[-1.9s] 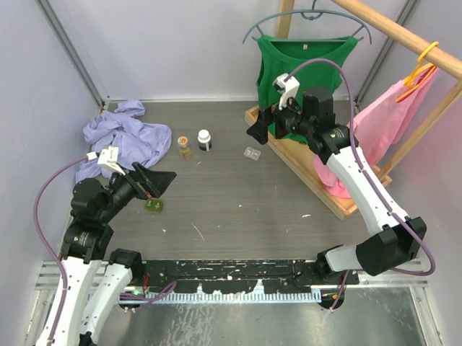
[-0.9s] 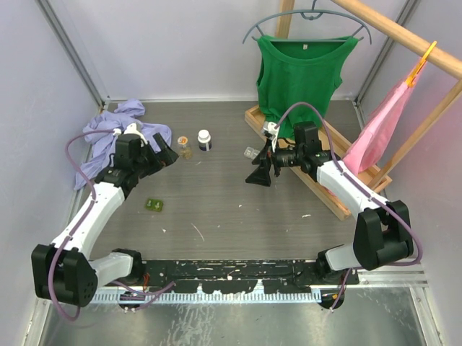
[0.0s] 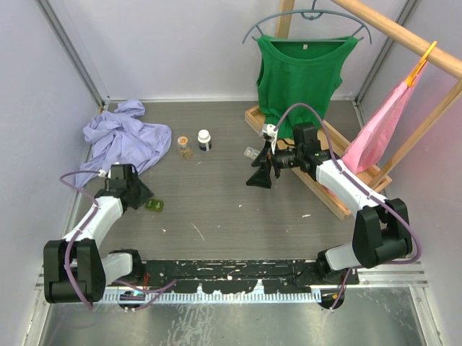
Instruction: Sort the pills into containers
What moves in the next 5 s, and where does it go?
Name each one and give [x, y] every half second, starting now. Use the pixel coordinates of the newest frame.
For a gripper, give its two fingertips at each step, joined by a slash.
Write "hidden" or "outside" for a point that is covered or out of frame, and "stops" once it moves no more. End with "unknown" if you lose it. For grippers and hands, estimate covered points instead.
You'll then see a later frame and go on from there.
green pill box: [154, 205] [162, 208] [184, 215] [189, 217] [193, 218] [203, 217] [209, 216] [209, 216] [209, 216] hidden hidden
robot's left gripper: [145, 200]/[151, 194] [153, 206]/[158, 200] [175, 210]/[181, 205] [180, 212]/[193, 203] [174, 217]/[176, 216] [187, 221]/[189, 220] [195, 218]/[199, 216] [165, 217]/[186, 210] [158, 223]/[180, 215] stops
robot's right gripper: [247, 182]/[252, 165] [247, 183]/[251, 166] [247, 185]/[251, 167] [239, 200]/[239, 182] [229, 217]/[227, 200] [229, 217]/[228, 199] [239, 227]/[230, 204] [217, 226]/[207, 203] [209, 227]/[203, 206] [207, 227]/[202, 211] [206, 225]/[202, 211]

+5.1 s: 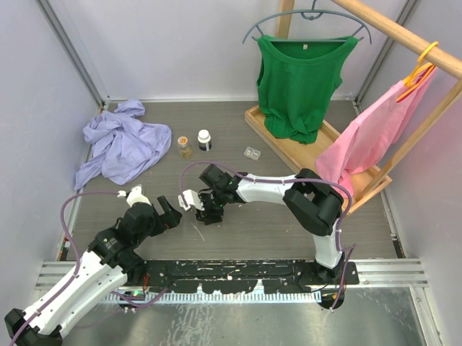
green pill box: hidden hidden [219, 192] [228, 180] [229, 174] [229, 174] hidden hidden hidden hidden [216, 169]
robot's left gripper: [158, 223]/[180, 214] [164, 221]/[183, 212] [176, 205]/[191, 199] [186, 202]/[200, 194] [200, 201]/[216, 194] [216, 186]/[234, 178] [217, 180]/[235, 173] [218, 179]/[233, 173] [222, 175]/[228, 173] [217, 178]/[223, 176] [214, 176]/[220, 175]
robot's right gripper: [205, 224]/[202, 212] [205, 220]/[202, 209] [213, 196]/[215, 186] [219, 176]/[223, 172] [220, 169]/[225, 168] [220, 167]/[225, 168] [220, 167]/[226, 167] [220, 167]/[225, 167] [219, 167]/[225, 167] [217, 169]/[222, 169] [215, 168]/[220, 169]

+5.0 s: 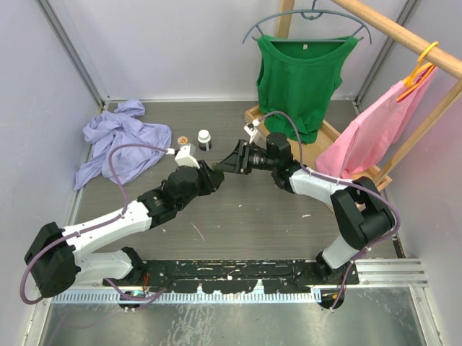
robot's right gripper: [215, 168]/[220, 169] [215, 170]/[224, 170] [219, 164]/[228, 165] [216, 171]/[224, 171] [217, 172]/[224, 171] [215, 169]/[220, 169] [215, 171]/[220, 171] [219, 167]/[227, 166] [216, 167]/[227, 164] [216, 170]/[229, 166] [221, 167]/[233, 162]

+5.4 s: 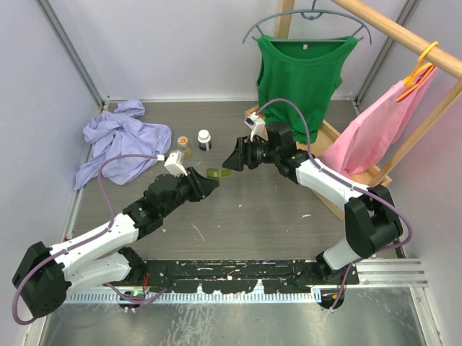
green pill box: [216, 175] [216, 175] [216, 175] [218, 175] [218, 176] [215, 179] [212, 183] [216, 188] [218, 192] stops
robot's left gripper: [211, 182]/[216, 181] [211, 182]/[215, 182] [212, 183]/[216, 182] [213, 183]/[218, 182] [216, 182]/[220, 181] [211, 185]/[215, 183] [210, 190]/[213, 187] [216, 195]/[219, 191] [215, 199]/[220, 193] [203, 208]/[213, 201] [195, 204]/[200, 203]
robot's right gripper: [223, 165]/[234, 161] [228, 163]/[235, 158] [225, 170]/[231, 165] [228, 171]/[233, 167] [226, 174]/[232, 169] [228, 169]/[236, 163] [228, 170]/[236, 164] [229, 169]/[237, 163] [229, 169]/[237, 163] [230, 167]/[239, 161] [235, 170]/[244, 160]

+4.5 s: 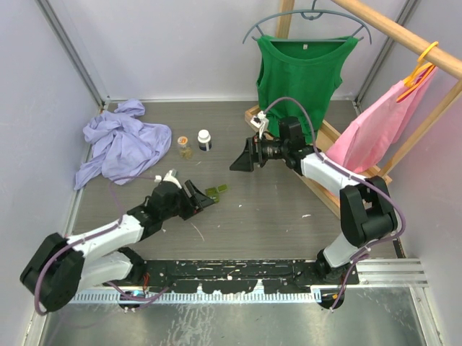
robot's left gripper: [202, 208]/[212, 201] [195, 204]/[199, 203] [200, 209]/[201, 208] [218, 202]/[219, 202] [215, 208]/[217, 207] [193, 197]/[203, 193] [205, 195]/[214, 191] [207, 195]/[214, 191] [209, 194]/[216, 191] [203, 189]/[213, 185] [173, 154]/[195, 151]
robot's right gripper: [231, 167]/[240, 160] [235, 170]/[244, 160] [236, 170]/[244, 160] [236, 171]/[244, 160] [235, 172]/[243, 163] [227, 184]/[227, 184] [226, 191]/[226, 191] [224, 186]/[225, 186] [225, 191]/[226, 191] [224, 189]/[227, 182] [230, 184]/[231, 172]

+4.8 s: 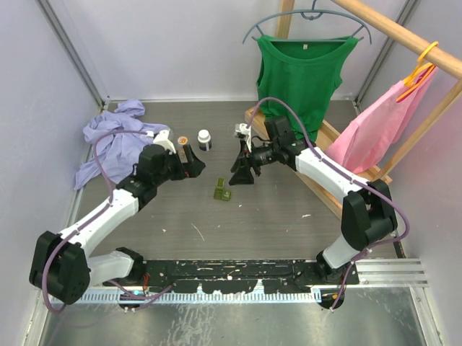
clear pill bottle with orange top: [185, 147] [185, 147] [185, 147] [185, 147] [184, 150] [197, 174] [209, 182] [219, 184] [229, 186] stops
robot's left gripper: [182, 166]/[203, 164] [164, 137]/[188, 132] [171, 141]/[190, 138] [177, 144]/[190, 143] [179, 144]/[188, 143] [181, 169]/[190, 168] [207, 194]/[213, 194] [220, 189]/[225, 189] [222, 186]/[227, 185] stops
robot's right gripper: [229, 183]/[230, 171] [231, 183]/[232, 171] [231, 184]/[233, 172] [231, 184]/[233, 172] [231, 184]/[233, 172] [235, 199]/[232, 180] [242, 209]/[231, 186] [233, 207]/[227, 184] [230, 203]/[225, 185] [229, 202]/[225, 184] [228, 200]/[225, 182]

